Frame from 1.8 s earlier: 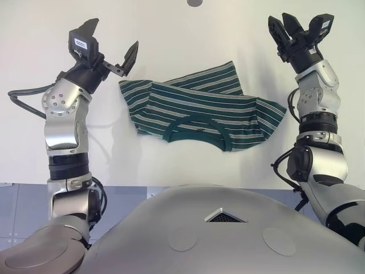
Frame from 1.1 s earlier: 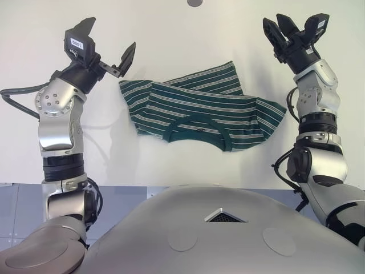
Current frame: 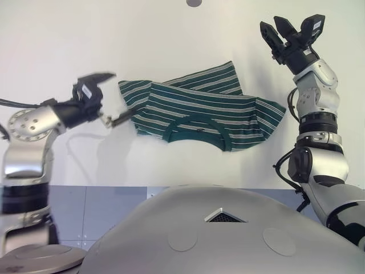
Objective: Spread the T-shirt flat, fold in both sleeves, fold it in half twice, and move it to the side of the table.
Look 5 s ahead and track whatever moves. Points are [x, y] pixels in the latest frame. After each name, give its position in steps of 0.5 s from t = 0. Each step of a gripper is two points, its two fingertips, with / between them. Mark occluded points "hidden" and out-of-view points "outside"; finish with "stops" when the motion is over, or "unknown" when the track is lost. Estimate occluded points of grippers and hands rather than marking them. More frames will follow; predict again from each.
green striped T-shirt: [202, 108] [202, 108] [202, 108] [201, 109] [199, 108] [198, 107] [183, 58] [184, 38] [194, 85] [202, 134] [201, 134]
left gripper: [115, 75]/[144, 107] [130, 101]/[137, 126] [135, 112]/[136, 119] [133, 115]/[133, 119] [124, 109]/[124, 113] [115, 103]/[115, 107] outside outside outside [133, 164]/[136, 171] [105, 51]/[117, 71]
right gripper: [274, 16]/[261, 22] [270, 21]/[256, 27] [267, 22]/[254, 29] [269, 134]/[275, 152] [273, 113]/[277, 125] [277, 93]/[280, 98] outside outside outside [276, 142]/[277, 150] [236, 46]/[233, 61]

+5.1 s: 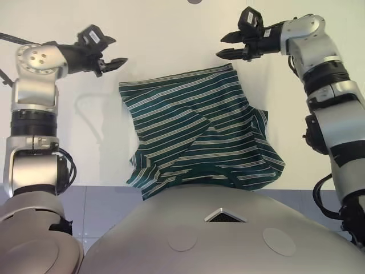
green striped T-shirt: [201, 134] [201, 134] [200, 130] [188, 113] [190, 108] [190, 109] [189, 110] [188, 110] [187, 108] [188, 107] [189, 111]
left gripper: [116, 41]/[128, 59] [129, 54]/[138, 73] [132, 64]/[136, 86] [129, 34]/[131, 43] [76, 36]/[92, 45] [104, 89]/[119, 107] [136, 133]/[145, 155] [133, 142]/[141, 161] [130, 140]/[138, 158] [129, 138]/[137, 156] [69, 140]/[86, 144]
right gripper: [220, 41]/[216, 54] [219, 53]/[217, 67] [226, 50]/[226, 66] [222, 34]/[222, 43] [273, 36]/[264, 45] [273, 88]/[266, 100] [258, 117]/[253, 131] [257, 112]/[251, 126] [261, 100]/[256, 116] [270, 91]/[266, 108] [255, 134]/[254, 151]

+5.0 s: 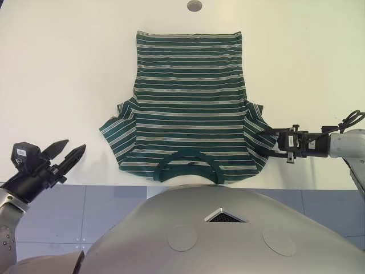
green striped T-shirt: [189, 111] [189, 111] [190, 111] [190, 110] [190, 109] [189, 108] [190, 108] [190, 108] [192, 102] [196, 92] [196, 78]
left gripper: [69, 140]/[86, 144] [103, 133]/[112, 132] [112, 129]/[115, 128] [121, 131]/[128, 136] [130, 132]/[141, 143] [139, 134]/[155, 150] [105, 152]/[115, 190] [121, 158]/[126, 179] [125, 143]/[127, 155] [121, 115]/[122, 122] [123, 70]/[123, 74]
right gripper: [255, 134]/[254, 151] [276, 85]/[267, 96] [296, 109]/[288, 111] [274, 119]/[268, 122] [253, 128]/[249, 133] [231, 138]/[229, 143] [262, 142]/[266, 168] [251, 153]/[256, 171] [256, 136]/[260, 149] [271, 100]/[274, 108] [266, 58]/[266, 63]

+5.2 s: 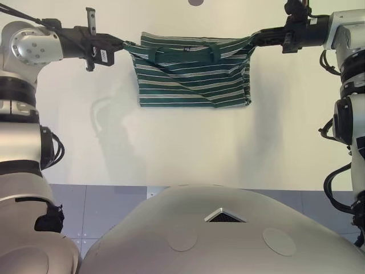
green striped T-shirt: [193, 71] [193, 70] [193, 70] [220, 68] [228, 71] [213, 79] [202, 89] [201, 95] [201, 95] [201, 95] [201, 101]
left gripper: [127, 42]/[127, 46] [135, 19]/[139, 27] [91, 0]/[111, 0] [80, 9]/[106, 19] [102, 21]/[127, 35] [141, 59]/[161, 76] [166, 103]/[178, 123] [171, 124]/[176, 146] [185, 135]/[186, 153] [183, 140]/[183, 150] [179, 148]/[179, 152]
right gripper: [251, 37]/[251, 42] [245, 35]/[244, 41] [210, 26]/[205, 50] [246, 66]/[243, 82] [234, 53]/[231, 68] [209, 78]/[209, 97] [209, 93]/[212, 115] [221, 82]/[221, 105] [242, 98]/[242, 116] [244, 112]/[244, 127] [247, 129]/[247, 141]

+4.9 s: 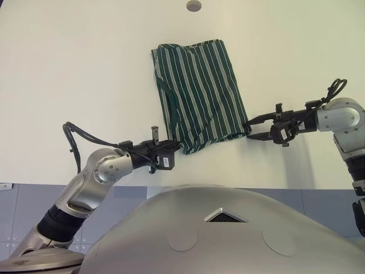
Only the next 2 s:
green striped T-shirt: [200, 96] [202, 120] [190, 98] [190, 90] [120, 58]
left gripper: [181, 143]/[181, 147] [174, 168]/[174, 172] [148, 83]/[148, 87] [147, 35]/[156, 44] [95, 47]/[104, 62]
right gripper: [246, 123]/[246, 136] [249, 154]/[250, 158] [229, 73]/[230, 77] [234, 29]/[225, 43] [250, 19]/[237, 31]

